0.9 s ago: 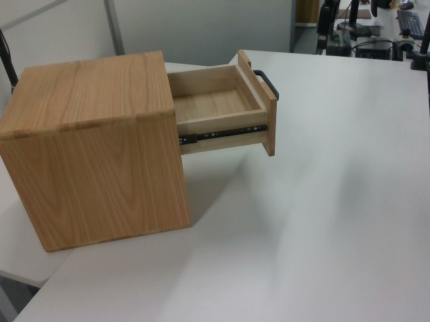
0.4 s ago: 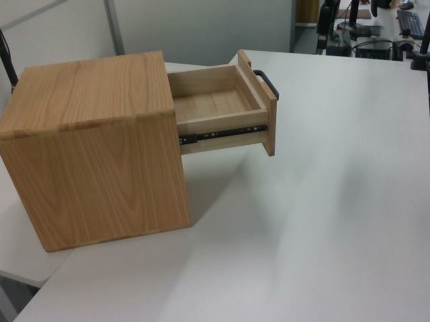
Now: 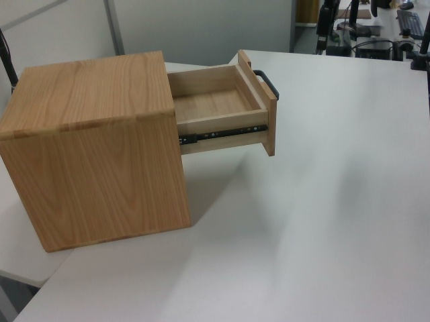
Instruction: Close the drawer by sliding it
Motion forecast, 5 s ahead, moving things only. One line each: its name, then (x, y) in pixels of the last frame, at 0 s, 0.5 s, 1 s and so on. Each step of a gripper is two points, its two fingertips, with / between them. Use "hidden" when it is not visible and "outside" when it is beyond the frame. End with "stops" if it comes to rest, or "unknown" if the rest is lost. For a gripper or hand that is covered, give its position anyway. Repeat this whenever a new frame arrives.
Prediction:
wooden drawer with black handle: (214, 109) (214, 109) (213, 109) (201, 111) (171, 114) (146, 118) (132, 120) stops
gripper: (328, 36)/(321, 50) (318, 51)/(318, 64) (287, 86)/(287, 88) (261, 93)/(261, 94) (232, 93)/(231, 93) (205, 93)/(205, 93) (189, 89)/(188, 89) (201, 75)/(201, 75) (274, 52)/(274, 52) (320, 32)/(311, 35) (331, 25)/(321, 35)

